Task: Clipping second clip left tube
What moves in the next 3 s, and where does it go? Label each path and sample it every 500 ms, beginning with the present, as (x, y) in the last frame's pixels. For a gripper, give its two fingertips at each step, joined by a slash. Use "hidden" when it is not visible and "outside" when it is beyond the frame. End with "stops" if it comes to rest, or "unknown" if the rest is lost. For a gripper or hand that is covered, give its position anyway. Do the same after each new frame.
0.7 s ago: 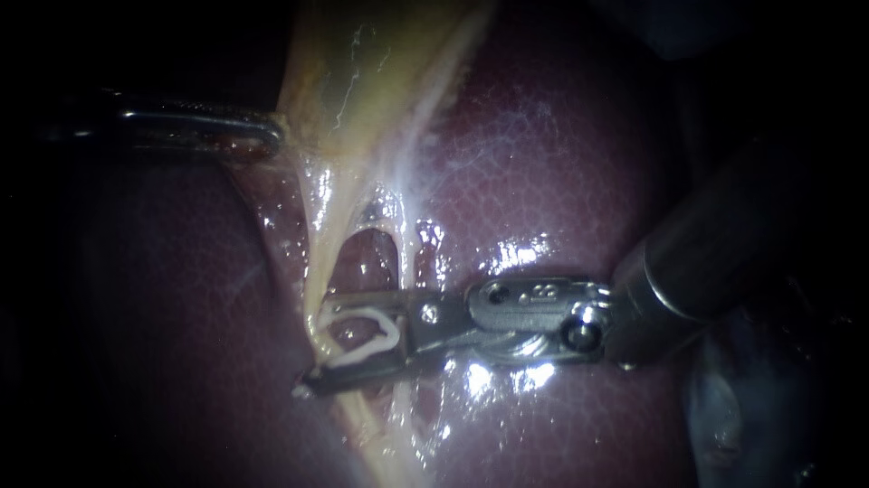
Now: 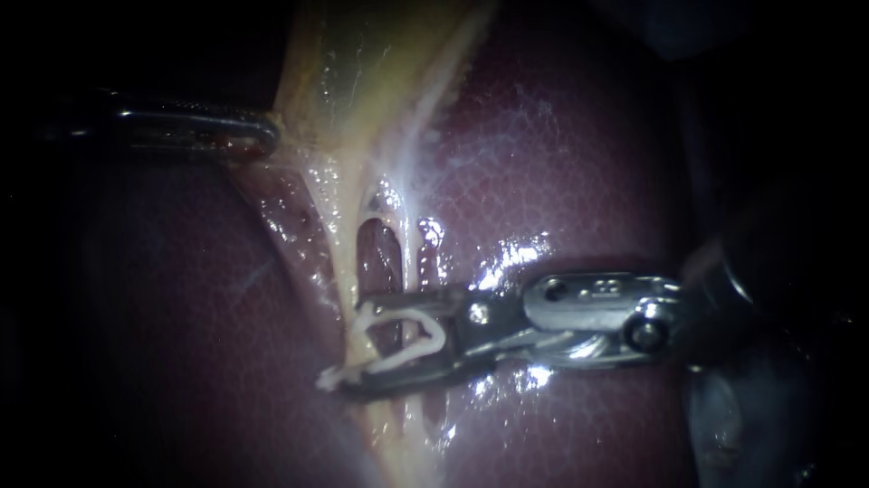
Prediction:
white surgical clip: (391, 344) (413, 339) (406, 339) (380, 342) (360, 344) (365, 346) (373, 380)
right gripper: (327, 386)/(361, 305) (334, 378)/(395, 301) (342, 377)/(387, 308) (327, 373)/(356, 320) (316, 378)/(310, 325) (319, 374)/(314, 333) (304, 366)/(303, 346)

